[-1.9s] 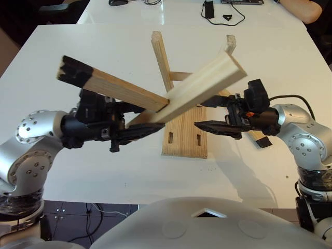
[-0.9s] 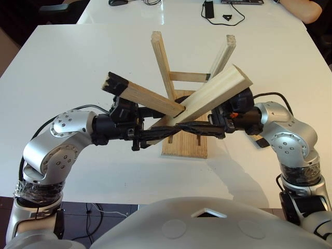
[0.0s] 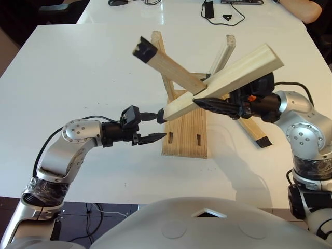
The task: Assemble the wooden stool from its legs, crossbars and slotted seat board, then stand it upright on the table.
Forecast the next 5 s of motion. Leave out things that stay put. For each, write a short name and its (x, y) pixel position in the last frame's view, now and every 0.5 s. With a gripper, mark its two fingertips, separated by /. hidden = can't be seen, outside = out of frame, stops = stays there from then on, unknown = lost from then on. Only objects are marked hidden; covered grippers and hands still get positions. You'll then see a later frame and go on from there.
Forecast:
wooden leg with attached crossbar: (208, 79) (214, 92) (221, 105) (228, 119) (222, 121) (225, 125) (217, 124) (216, 120) (217, 116) (218, 114) (219, 114)
slotted seat board with two braced legs: (187, 101) (187, 101) (187, 101) (187, 101) (186, 101) (191, 104) (186, 103) (184, 100) (184, 98) stops
left gripper: (167, 134)/(158, 116) (163, 136)/(155, 118) (160, 138)/(152, 121) (156, 140)/(149, 123) (160, 141)/(153, 124) (162, 142)/(154, 125) (162, 142)/(154, 126) (164, 141)/(156, 125) stops
right gripper: (192, 100)/(200, 80) (201, 111)/(206, 92) (209, 122)/(211, 104) (217, 132)/(216, 116) (210, 135)/(209, 118) (214, 139)/(213, 123) (209, 138)/(207, 122) (207, 138)/(207, 122) (208, 138)/(210, 122) (232, 135)/(237, 117) (245, 135)/(254, 118)

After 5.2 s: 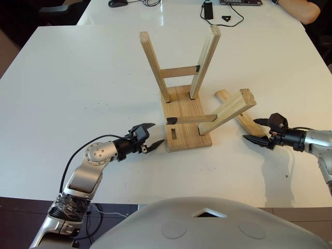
single slotted wooden leg: (243, 118) (248, 96) (251, 58) (245, 27) (199, 35) (173, 31) (153, 24) (131, 35) (122, 97) (142, 117) (142, 120)
left gripper: (164, 140)/(156, 124) (132, 82)/(115, 67) (166, 60)/(150, 36) (207, 53)/(194, 21) (217, 68)/(194, 41) (197, 59)/(174, 35) (170, 44)/(148, 21) (144, 50)/(124, 29) (138, 111)/(125, 96) (152, 127)/(141, 113) (152, 131)/(143, 116)
right gripper: (243, 136)/(253, 120) (251, 112)/(261, 103) (254, 89)/(264, 71) (252, 75)/(261, 47) (234, 95)/(239, 68) (242, 86)/(244, 60) (256, 69)/(255, 46) (261, 62)/(260, 41) (241, 80)/(245, 62) (237, 81)/(240, 63) (234, 85)/(238, 67)

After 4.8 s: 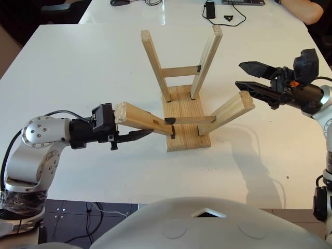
wooden leg with attached crossbar: (218, 115) (215, 116) (214, 120) (217, 120) (223, 116) (224, 108) (225, 101) (226, 98) (227, 97) (223, 96) (217, 95)
single slotted wooden leg: (144, 120) (139, 119) (144, 126) (152, 124) (160, 121) (165, 115) (170, 109) (172, 107) (173, 106) (170, 105) (167, 104)
slotted seat board with two braced legs: (184, 95) (182, 96) (180, 100) (184, 99) (189, 96) (189, 92) (188, 88) (188, 87) (189, 86) (187, 85) (183, 84)
left gripper: (154, 130)/(144, 116) (149, 131)/(140, 116) (153, 138)/(145, 122) (160, 135)/(153, 119) (168, 133)/(162, 117) (172, 127)/(165, 112) (177, 121)/(169, 107) (178, 119)/(171, 105) (179, 118)/(172, 104) (177, 117)/(170, 102) (175, 116)/(167, 101)
right gripper: (235, 82)/(239, 65) (232, 88)/(238, 71) (230, 91)/(237, 74) (225, 90)/(233, 73) (228, 71)/(240, 55) (207, 80)/(220, 64) (186, 90)/(200, 73) (173, 87)/(189, 70) (238, 56)/(259, 46) (249, 63)/(269, 55) (240, 78)/(260, 69)

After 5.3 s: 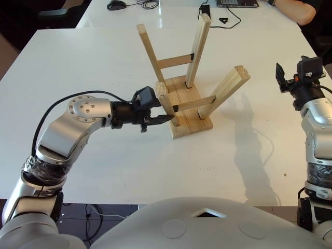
wooden leg with attached crossbar: (216, 94) (215, 97) (227, 90) (241, 79) (244, 77) (246, 76) (233, 78) (216, 82) (208, 89) (207, 106) (206, 111)
single slotted wooden leg: (167, 104) (164, 106) (189, 110) (220, 114) (231, 114) (242, 113) (238, 98) (231, 78) (225, 73) (219, 84) (217, 88)
slotted seat board with two braced legs: (182, 84) (182, 85) (181, 85) (179, 84) (183, 89) (186, 95) (183, 97) (178, 98) (175, 103) (173, 113) (171, 117)
left gripper: (174, 117)/(166, 102) (173, 119)/(164, 104) (197, 122)/(189, 107) (228, 125)/(220, 109) (198, 121)/(192, 109) (167, 116)/(164, 108) (155, 121)/(153, 114) (148, 129)/(145, 122) (141, 132)/(139, 125) (134, 130)/(132, 122) (133, 140)/(129, 129)
right gripper: (277, 63)/(302, 56) (226, 75)/(246, 66) (227, 91)/(241, 78) (240, 107)/(248, 89) (237, 119)/(245, 103) (234, 130)/(242, 117) (236, 130)/(241, 115) (239, 127)/(240, 110) (238, 128)/(239, 110) (233, 135)/(235, 117) (230, 143)/(232, 124)

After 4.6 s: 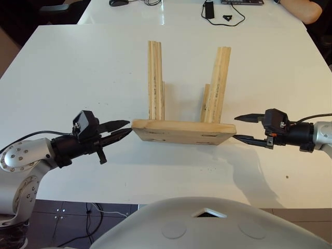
wooden leg with attached crossbar: (207, 109) (206, 112) (206, 114) (208, 115) (209, 116) (209, 117) (209, 117) (210, 117) (212, 106) (193, 79) (175, 51)
single slotted wooden leg: (218, 86) (217, 89) (218, 91) (220, 92) (221, 93) (221, 95) (221, 96) (224, 92) (225, 77) (188, 74) (152, 71)
slotted seat board with two braced legs: (173, 115) (170, 118) (170, 120) (172, 121) (175, 123) (176, 125) (176, 127) (179, 126) (186, 110) (179, 77) (172, 44)
left gripper: (133, 129)/(130, 122) (133, 143)/(129, 131) (136, 151)/(130, 136) (144, 150)/(136, 135) (150, 153)/(142, 137) (152, 154)/(144, 141) (152, 156)/(146, 144) (151, 156)/(145, 144) (149, 145)/(145, 135) (156, 113)/(150, 107) (162, 82)/(156, 80)
right gripper: (232, 136)/(234, 119) (230, 145)/(232, 125) (227, 150)/(229, 130) (225, 152)/(226, 131) (224, 154)/(223, 132) (223, 154)/(224, 138) (222, 155)/(224, 142) (225, 155)/(227, 143) (235, 141)/(237, 132) (239, 88)/(238, 85) (242, 35)/(239, 38)

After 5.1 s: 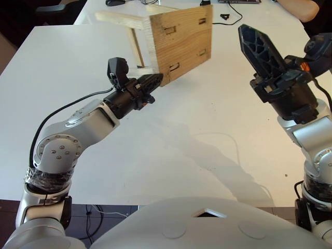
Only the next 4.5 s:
wooden leg with attached crossbar: (171, 46) (170, 39) (160, 36) (157, 36) (186, 27) (200, 21) (199, 20) (200, 20) (200, 22) (200, 24)
single slotted wooden leg: (144, 70) (153, 69) (151, 71) (156, 81) (180, 86) (192, 74) (192, 74) (192, 74) (192, 76) (191, 77)
slotted seat board with two braced legs: (170, 38) (149, 28) (129, 27) (125, 37) (155, 49) (171, 63) (171, 62) (172, 62) (170, 62) (168, 62)
left gripper: (163, 75)/(157, 74) (158, 54)/(153, 59) (140, 45)/(137, 53) (146, 63)/(141, 68) (156, 100)/(148, 99) (162, 92)/(154, 89) (155, 115)/(145, 108) (163, 125)/(155, 116) (165, 128)/(156, 120) (166, 131)/(157, 123)
right gripper: (243, 24)/(239, 29) (266, 13)/(262, 19) (270, 11)/(267, 18) (258, 20)/(256, 31) (249, 26)/(248, 38) (238, 38)/(237, 46) (203, 100)/(210, 88) (193, 86)/(198, 73) (186, 87)/(191, 76) (178, 87)/(184, 79)

